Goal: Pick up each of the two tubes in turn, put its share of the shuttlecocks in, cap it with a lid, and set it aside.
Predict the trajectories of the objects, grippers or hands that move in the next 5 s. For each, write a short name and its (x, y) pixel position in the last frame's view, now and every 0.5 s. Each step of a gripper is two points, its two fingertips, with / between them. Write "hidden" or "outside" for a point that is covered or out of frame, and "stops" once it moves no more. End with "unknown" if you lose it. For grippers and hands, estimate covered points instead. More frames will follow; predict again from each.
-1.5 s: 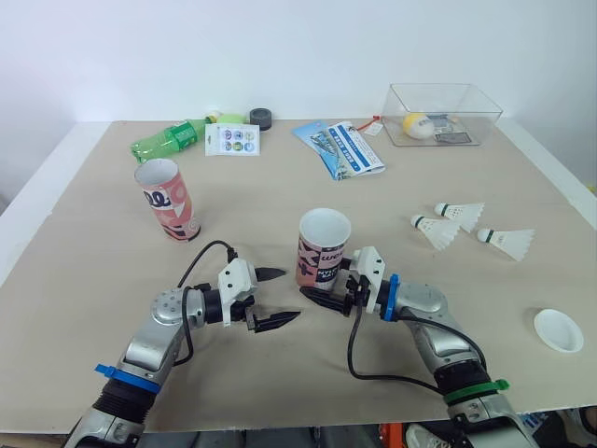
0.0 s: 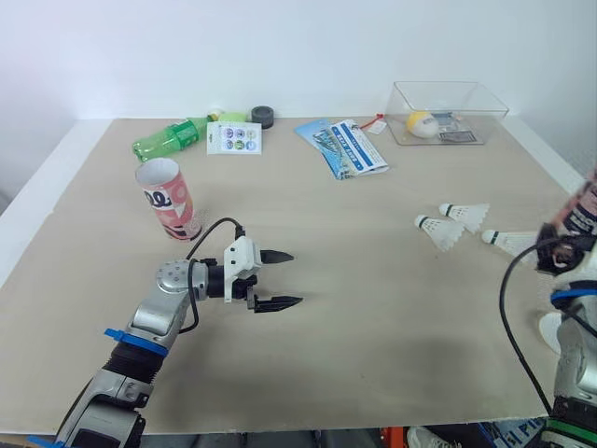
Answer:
pink and black capped tube: (586, 207) (588, 230) (590, 252) (590, 256) (587, 254) (591, 237) (593, 266) (589, 260) (586, 263) (582, 266) (582, 267)
left gripper: (294, 258)/(303, 299) (297, 258)/(307, 301) (301, 259)/(310, 303) (302, 259)/(312, 303) (302, 259)/(312, 303) (303, 260)/(312, 304) (302, 262)/(311, 305) (303, 263)/(312, 306) (305, 264)/(314, 308) (309, 264)/(317, 309) (311, 264)/(318, 307)
right gripper: (545, 224)/(583, 224) (551, 241)/(588, 240) (557, 257)/(594, 255) (557, 259)/(595, 256) (552, 257)/(591, 254) (562, 245)/(595, 241) (569, 265)/(595, 262) (560, 262)/(595, 259) (553, 265)/(593, 262) (515, 265)/(556, 258) (434, 255)/(472, 242)

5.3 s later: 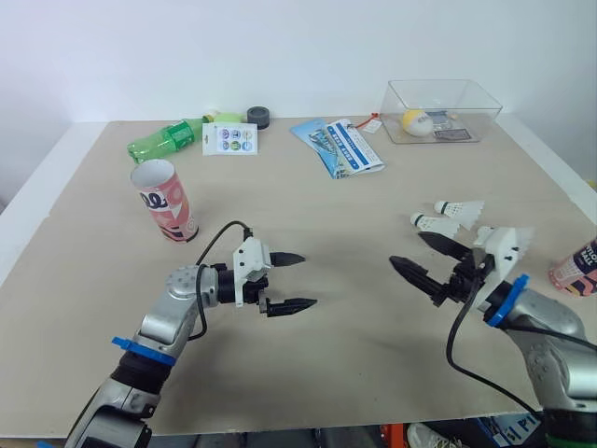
pink and black capped tube: (582, 267) (584, 271) (586, 276) (586, 276) (586, 276) (586, 277) (586, 278) (586, 278) (587, 280) (589, 286) (589, 286)
pink tube with white lettering: (165, 202) (168, 200) (173, 198) (171, 197) (170, 196) (179, 198) (203, 201) (242, 208) (311, 233) (332, 254) (339, 258)
white shuttlecock: (436, 228) (439, 230) (443, 231) (442, 231) (442, 231) (442, 231) (444, 232) (445, 232) (445, 233) (452, 236) (452, 236)
white shuttlecock: (506, 239) (511, 241) (515, 245) (515, 245) (515, 245) (516, 245) (517, 246) (517, 246) (518, 246) (525, 249) (525, 249)
white shuttlecock: (460, 212) (464, 214) (467, 216) (467, 216) (467, 216) (468, 216) (470, 217) (470, 217) (471, 217) (478, 219) (477, 219)
left gripper: (306, 259)/(317, 301) (267, 237)/(295, 267) (178, 245)/(222, 254) (173, 236)/(213, 242) (169, 228)/(205, 229) (174, 222)/(207, 224) (195, 223)/(224, 229) (228, 227)/(250, 238) (289, 247)/(295, 269) (307, 265)/(312, 293) (312, 267)/(317, 296)
right gripper: (389, 257)/(418, 232) (348, 288)/(349, 245) (330, 283)/(336, 243) (328, 283)/(334, 242) (325, 283)/(332, 241) (328, 280)/(338, 238) (339, 272)/(354, 235) (361, 256)/(385, 228) (407, 234)/(445, 221) (420, 239)/(458, 231) (425, 237)/(462, 233)

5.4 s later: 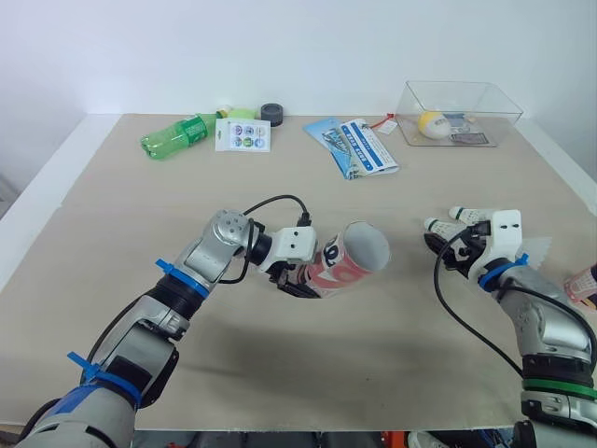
pink and black capped tube: (589, 286) (589, 286) (586, 280) hidden hidden hidden hidden hidden hidden (584, 273) hidden
pink tube with white lettering: (344, 259) (342, 251) (336, 245) (336, 243) (339, 245) (343, 247) (344, 248) (344, 249) (343, 249) (342, 246) (340, 244)
white shuttlecock: (451, 234) (453, 219) (409, 196) (365, 218) hidden hidden hidden hidden hidden hidden hidden
white shuttlecock: (525, 249) (525, 249) (520, 247) (519, 246) (516, 244) (512, 241) (511, 240) (510, 240) (514, 226) (443, 168) (395, 184)
white shuttlecock: (476, 219) (476, 219) (471, 217) hidden hidden (465, 213) (465, 213) (465, 213) (465, 213) (465, 213) hidden
left gripper: (316, 270)/(322, 298) (315, 261)/(321, 289) (310, 256)/(315, 284) stops
right gripper: (424, 234)/(457, 231) (438, 220)/(448, 219) (401, 214)/(412, 205) (375, 233)/(374, 210) (429, 238)/(449, 220) (503, 240)/(551, 230) (504, 239)/(537, 233) (504, 237)/(523, 236) (503, 227)/(516, 228) (441, 184)/(454, 180) (398, 201)/(404, 181)

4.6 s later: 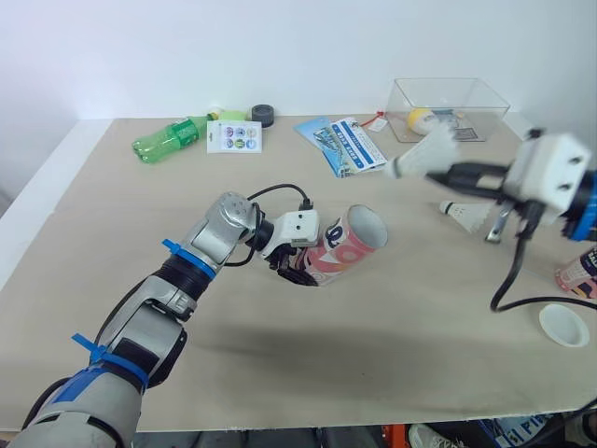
white shuttlecock: (424, 155) (388, 191) (357, 223) (353, 230) (353, 232) (353, 232) (352, 232) (349, 230) (349, 227) hidden hidden
white shuttlecock: (465, 213) hidden hidden (473, 216) (471, 214) (471, 212) (466, 201) (431, 173) (371, 199) (353, 224) (354, 230)
right gripper: (425, 175)/(438, 168) (392, 207)/(395, 185) (379, 220)/(382, 182) (439, 222)/(471, 195) (448, 234)/(488, 223) (450, 224)/(475, 218) (459, 211)/(467, 208) (434, 191)/(446, 183) (386, 213)/(390, 188) (364, 224)/(358, 195) (349, 231)/(346, 226)

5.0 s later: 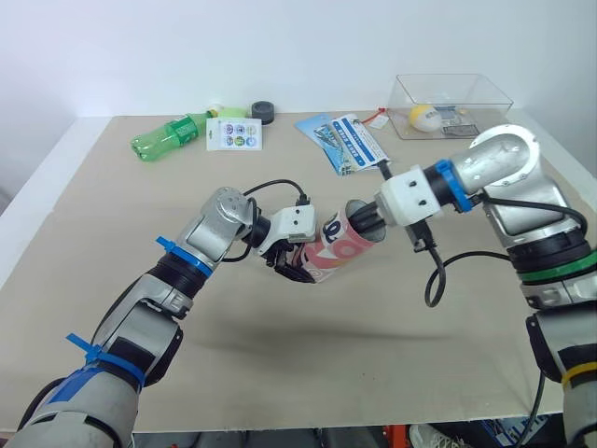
pink tube with white lettering: (340, 241) (334, 241) (338, 241) (337, 247) (336, 252) (341, 261) (351, 268) (352, 267) (352, 263) (349, 253) (344, 242)
white shuttlecock: (354, 230) hidden (352, 229) (347, 234) (343, 239) (348, 247) (359, 255) (359, 253) (360, 250) (355, 238) (349, 224)
white round lid: hidden hidden hidden hidden hidden (570, 326) (568, 322) (549, 311) (503, 286) (448, 235) (385, 189)
left gripper: (312, 255)/(316, 283) (309, 254)/(312, 282) (312, 256)/(317, 284) (318, 258)/(325, 287) (323, 260)/(332, 289) (332, 267)/(343, 297) (341, 274)/(352, 305) (342, 273)/(353, 304) (342, 270)/(353, 301) (340, 262)/(350, 292) (337, 253)/(348, 282)
right gripper: (349, 231)/(346, 226) (328, 243)/(326, 237) (345, 227)/(342, 220) (384, 230)/(390, 220) (423, 233)/(437, 220) (480, 273)/(500, 253) (531, 332)/(554, 307) (521, 327)/(542, 306) (492, 303)/(503, 290) (452, 255)/(454, 247) (398, 211)/(396, 204)

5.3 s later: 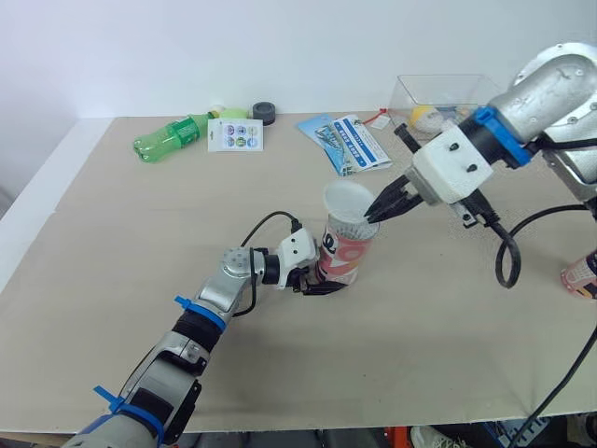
pink tube with white lettering: (346, 244) (346, 244) (347, 244) (347, 243) (346, 242) (343, 242) (339, 242) stops
white round lid: (351, 202) (352, 215) (358, 216) (353, 215) (352, 214) (349, 214) (345, 215) (348, 215) (346, 217) stops
right gripper: (368, 222)/(364, 216) (371, 232)/(367, 226) (380, 233)/(375, 227) (376, 235)/(368, 226) (372, 213)/(361, 199) (349, 187)/(346, 175) (323, 219)/(322, 214) (328, 215)/(327, 209) (327, 214)/(326, 208) (320, 217)/(319, 211) (330, 212)/(329, 206)

